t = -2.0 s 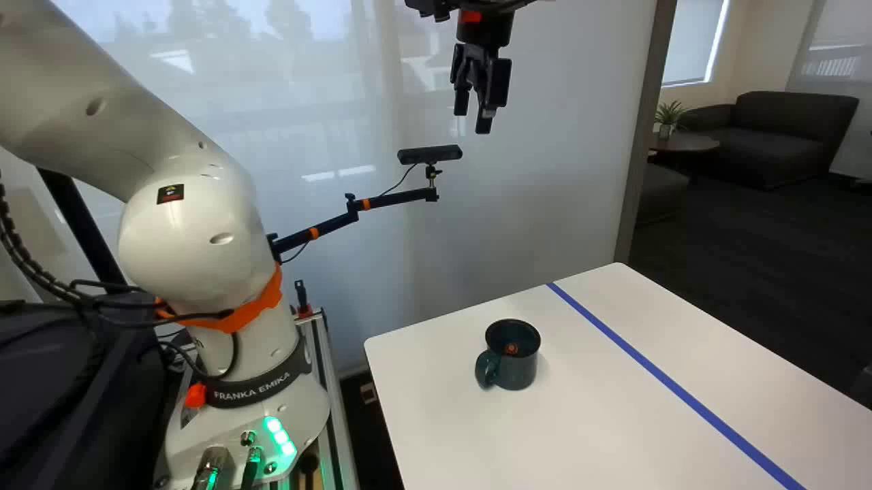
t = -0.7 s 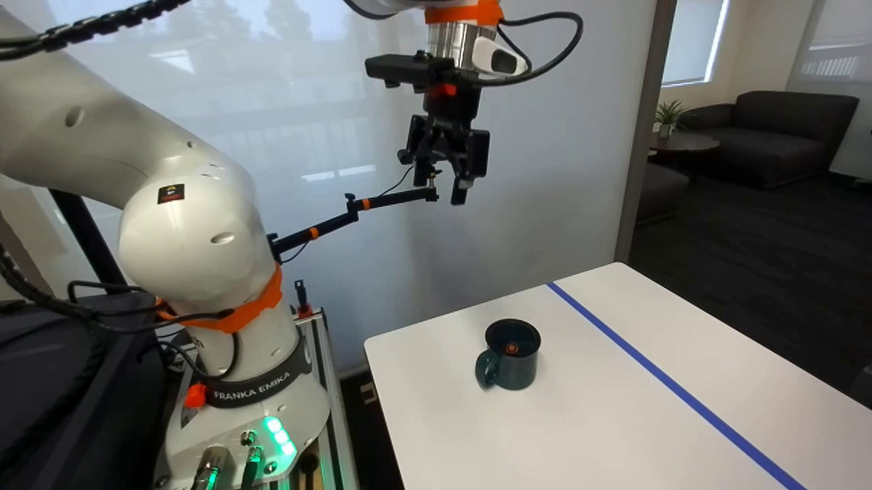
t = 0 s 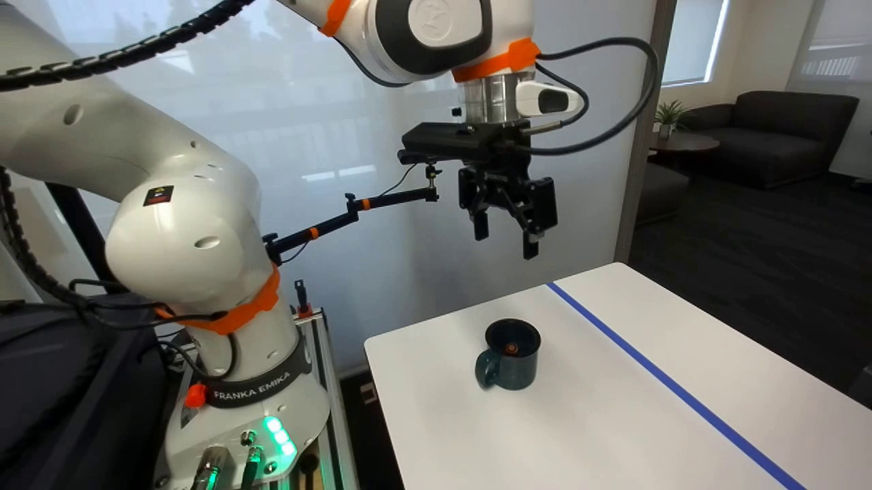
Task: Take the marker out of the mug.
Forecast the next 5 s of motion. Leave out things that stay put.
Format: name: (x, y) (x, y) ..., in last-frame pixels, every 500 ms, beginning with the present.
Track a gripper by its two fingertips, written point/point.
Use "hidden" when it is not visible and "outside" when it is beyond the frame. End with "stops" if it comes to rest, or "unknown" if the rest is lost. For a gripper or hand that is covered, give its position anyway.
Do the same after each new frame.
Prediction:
gripper: (530, 257)/(484, 240) (528, 285)/(484, 264) (528, 284)/(484, 264) (519, 285)/(475, 267) (518, 309)/(473, 291) (531, 330)/(482, 314) (535, 341)/(486, 327) (546, 342)/(496, 330) (547, 337)/(499, 327) (542, 343)/(495, 333) (539, 342)/(508, 335)

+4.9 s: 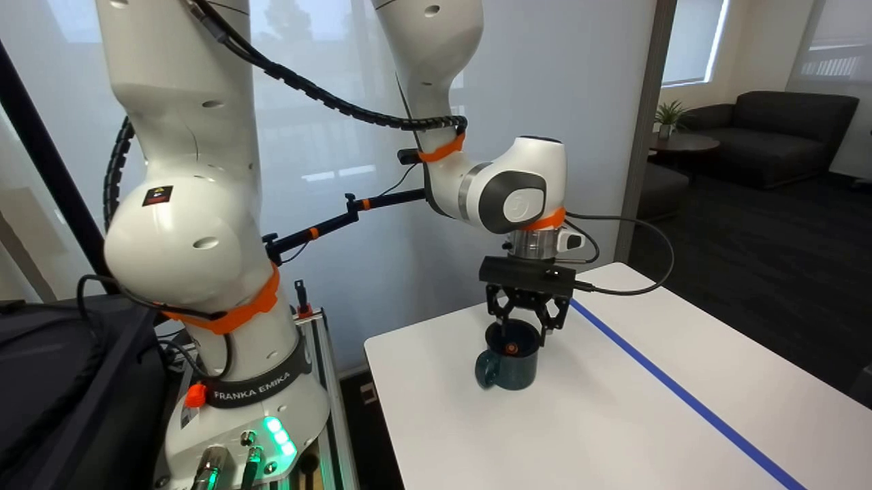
marker with orange cap: (511, 358) (511, 358) (511, 358) (511, 358) (510, 358) (508, 358) (507, 350) (498, 333) (509, 328) (520, 354) (526, 408)
gripper: (541, 342)/(505, 335) (541, 334)/(508, 328) (533, 335)/(503, 329) (524, 342)/(501, 337) (518, 351)/(494, 344) (510, 353)/(501, 351) (511, 349)/(501, 347) (504, 327)/(494, 324) (511, 328)/(500, 325) (521, 353)/(510, 348) (522, 419)/(511, 412)

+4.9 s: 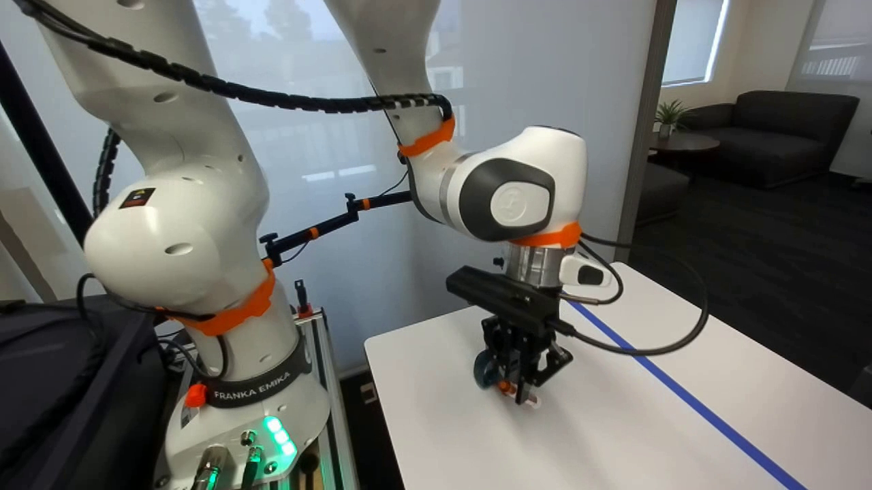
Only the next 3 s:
marker with orange cap: (520, 395) (541, 443) (555, 451) (569, 456) (584, 462) (603, 468) (620, 474)
gripper: (521, 400)/(510, 393) (543, 455)/(531, 447) (589, 470)/(576, 461) (603, 465)/(590, 457) (581, 480)/(569, 472) (600, 484)/(572, 465) (621, 454)/(562, 420)

